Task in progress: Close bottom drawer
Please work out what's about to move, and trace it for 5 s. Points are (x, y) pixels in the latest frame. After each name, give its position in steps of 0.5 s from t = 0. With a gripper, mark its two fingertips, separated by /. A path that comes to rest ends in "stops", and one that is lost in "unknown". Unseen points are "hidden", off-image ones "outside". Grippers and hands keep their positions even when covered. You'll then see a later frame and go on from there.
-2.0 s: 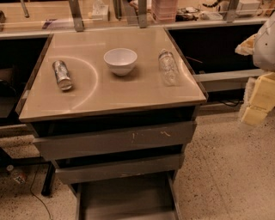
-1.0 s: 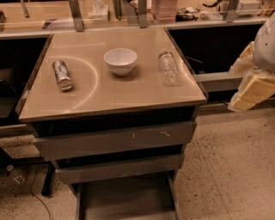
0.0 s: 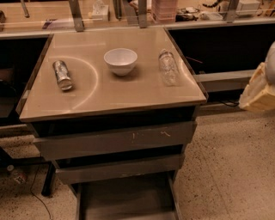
robot gripper with yellow fingers: (240, 101)/(240, 107) (244, 145)/(244, 152) (239, 184)/(240, 191) outside outside outside outside outside outside outside outside

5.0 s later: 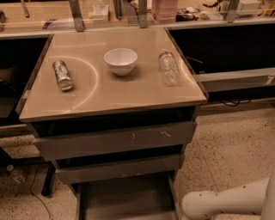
grey drawer: (127, 202) (127, 202) (127, 202) (127, 202) (127, 200) (126, 199) (126, 196) (125, 190) (124, 180) stops
robot gripper with yellow fingers: outside outside outside outside outside outside (166, 218)/(168, 218) (170, 210)/(172, 215) (174, 196)/(175, 202) (172, 194)/(174, 200) (168, 190)/(169, 193)

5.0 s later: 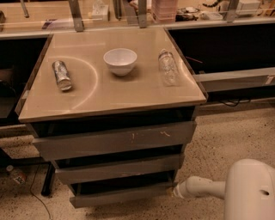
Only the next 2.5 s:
robot gripper with yellow fingers: (168, 190)/(169, 193) (166, 188)/(167, 191) (164, 186)/(166, 189) (169, 184)/(170, 188) (186, 183)/(188, 187) (205, 180)/(205, 185)

